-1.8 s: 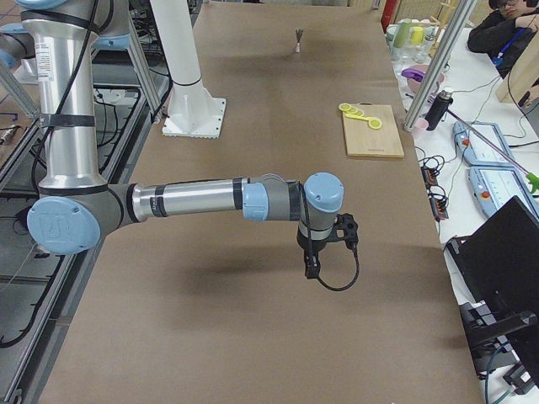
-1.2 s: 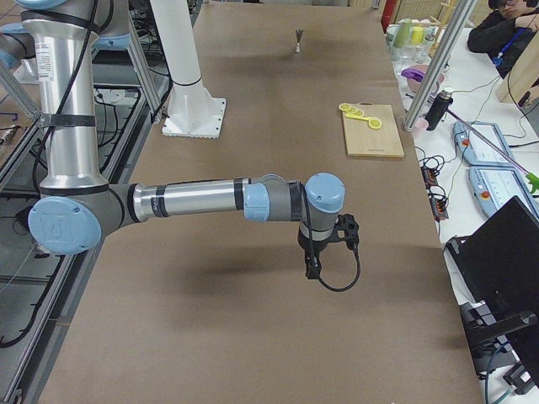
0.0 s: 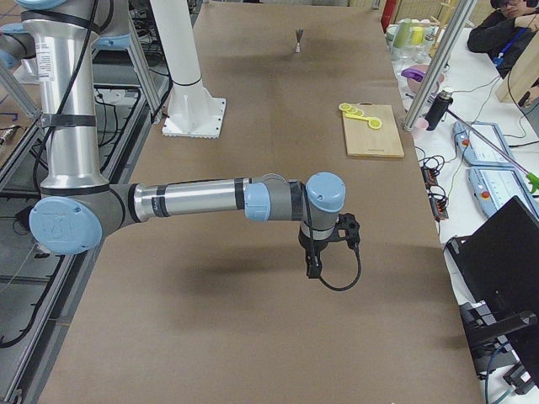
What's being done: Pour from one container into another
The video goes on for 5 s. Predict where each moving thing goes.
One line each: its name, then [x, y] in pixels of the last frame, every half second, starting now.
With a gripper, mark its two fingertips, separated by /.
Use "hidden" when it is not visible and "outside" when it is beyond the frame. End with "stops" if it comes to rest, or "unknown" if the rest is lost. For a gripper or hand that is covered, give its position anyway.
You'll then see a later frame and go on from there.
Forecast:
robot's right gripper: [307, 245]/[311, 274] [307, 245]/[311, 274] [306, 246]/[310, 274] [306, 246]/[310, 274] [306, 246]/[310, 275] [306, 246]/[310, 275] [306, 247]/[310, 275] [315, 238]/[321, 266] [331, 218]/[341, 244] [341, 187]/[355, 210] [334, 170]/[349, 191]

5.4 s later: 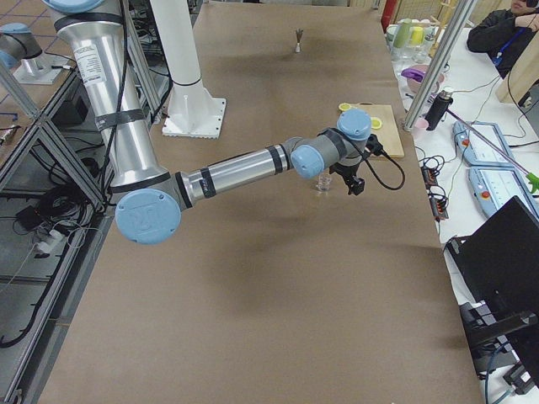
robot's left gripper: outside outside outside outside outside outside outside outside/[309, 2] outside [300, 1]/[298, 7] [292, 2]/[291, 8]
robot's right gripper: [333, 174]/[351, 192] [328, 191]/[348, 208] [321, 195]/[343, 208] [313, 188]/[335, 198] [314, 184]/[336, 191] [312, 184]/[335, 190] [307, 188]/[330, 191] [314, 190]/[336, 192] [315, 186]/[338, 188] stops

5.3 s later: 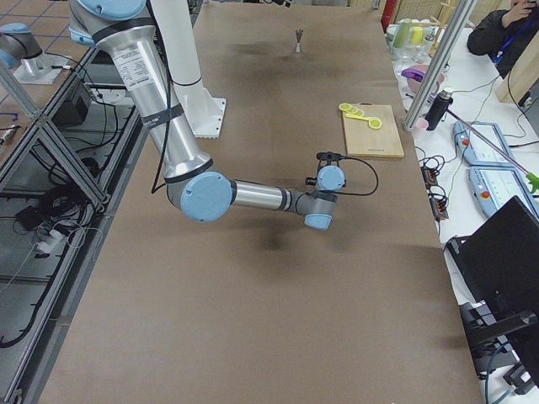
robot's left gripper: [291, 1]/[289, 7] [290, 3]/[289, 10] [287, 11]/[287, 17] [286, 13]/[287, 19] [285, 18]/[286, 23] [281, 28]/[280, 34] [279, 30]/[278, 37] [279, 32]/[277, 40] [279, 33]/[278, 41] stops
robot's right gripper: [314, 183]/[336, 184] [314, 182]/[334, 183] [313, 182]/[332, 183] [312, 183]/[329, 184] [313, 184]/[330, 185] [313, 184]/[330, 185] [316, 184]/[329, 185] [323, 184]/[334, 185] [330, 185]/[342, 185] [336, 183]/[348, 183] [342, 176]/[355, 177]

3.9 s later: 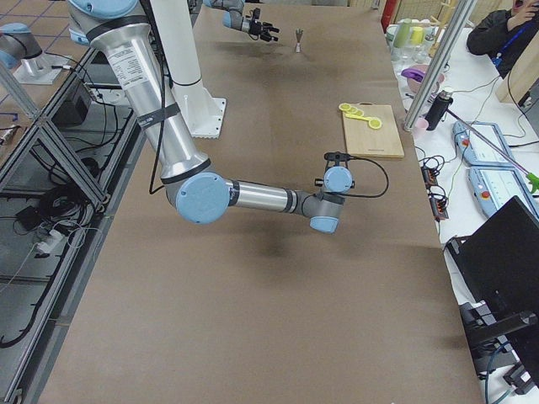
robot's left gripper: [278, 33]/[277, 41] [280, 33]/[280, 41] [280, 36]/[280, 43] [282, 36]/[283, 44] [288, 35]/[290, 43] [292, 34]/[296, 41] [292, 37]/[296, 45] [294, 37]/[299, 44] [296, 39]/[300, 45] stops
robot's right gripper: [328, 184]/[340, 185] [334, 184]/[346, 184] [341, 180]/[354, 180] [345, 163]/[358, 163] [336, 151]/[349, 151] [324, 142]/[337, 141] [320, 135]/[333, 136] [317, 131]/[330, 132] stops

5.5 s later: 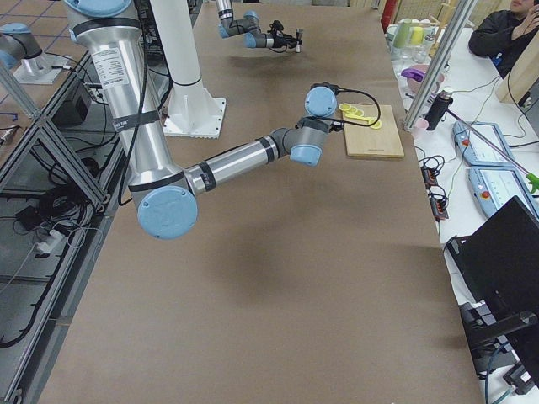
steel jigger: [298, 40] [302, 47] [305, 54] [307, 65] [309, 80] [310, 87] [309, 90] [309, 92] [311, 95] [314, 98] [315, 100]
robot's left gripper: [300, 42]/[301, 43] [302, 43]/[303, 44] [307, 53]/[308, 55] [310, 66]/[310, 68] [314, 75]/[314, 77] [322, 78]/[322, 81] [325, 83]/[325, 86] [325, 85]/[325, 88] [322, 95]/[321, 98] [321, 101]/[320, 104] [321, 103]/[320, 106]
robot's right gripper: [317, 129]/[330, 130] [317, 129]/[330, 130] [319, 124]/[332, 124] [315, 109]/[328, 110] [304, 96]/[317, 97] [298, 92]/[310, 94] [297, 98]/[309, 100] [297, 100]/[310, 103] [301, 95]/[313, 98] [305, 95]/[317, 97] [313, 97]/[325, 98]

